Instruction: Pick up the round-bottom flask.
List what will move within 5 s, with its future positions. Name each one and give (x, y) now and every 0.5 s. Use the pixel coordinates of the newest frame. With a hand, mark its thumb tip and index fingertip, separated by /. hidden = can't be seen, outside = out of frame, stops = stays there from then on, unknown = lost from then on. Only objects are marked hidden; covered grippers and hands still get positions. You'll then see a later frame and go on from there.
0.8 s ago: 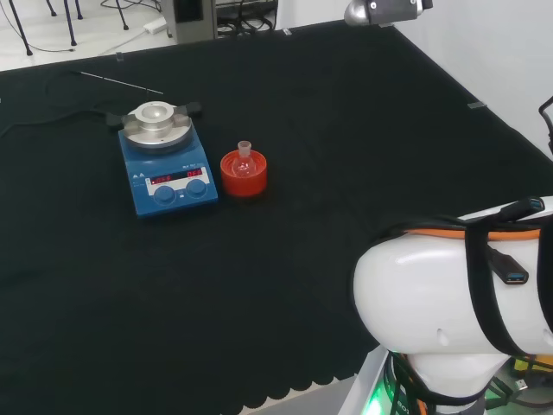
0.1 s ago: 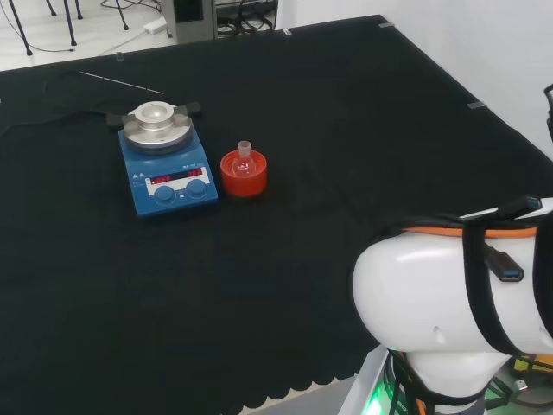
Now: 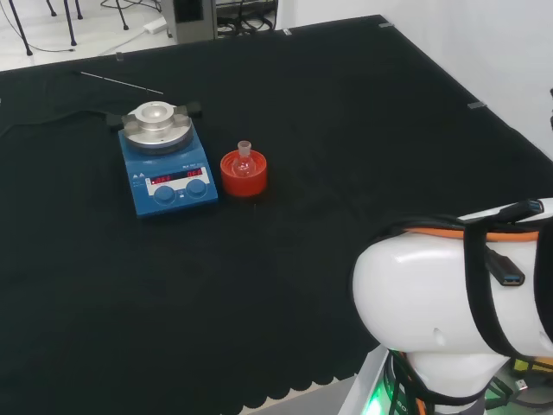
white robot hand: outside outside outside (271, 33)/(289, 5) (262, 70)/(278, 26) (254, 96)/(265, 56) (253, 112)/(262, 74) (252, 107)/(260, 69) (250, 119)/(257, 84) (248, 139)/(255, 104) (244, 149)/(251, 116)

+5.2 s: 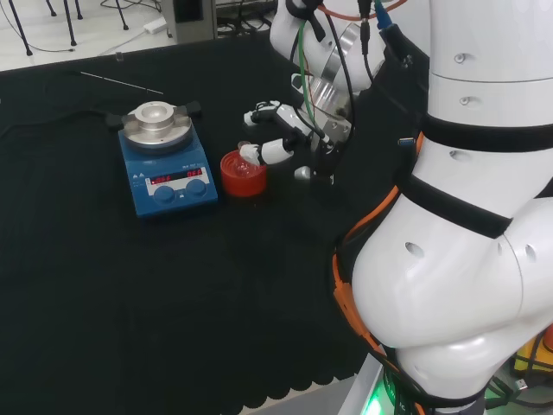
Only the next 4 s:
small glass round-bottom flask: (245, 161) (245, 161) (245, 161) (245, 161) (245, 161) (245, 161) (247, 158) (249, 149) (248, 143)
white robot hand: (243, 152)/(249, 120) (241, 157)/(247, 126) (240, 159)/(246, 130) (240, 160)/(246, 134) (239, 160)/(245, 138) (237, 160)/(243, 145) (238, 155)/(245, 143) (239, 145)/(248, 134) (239, 138)/(247, 128)

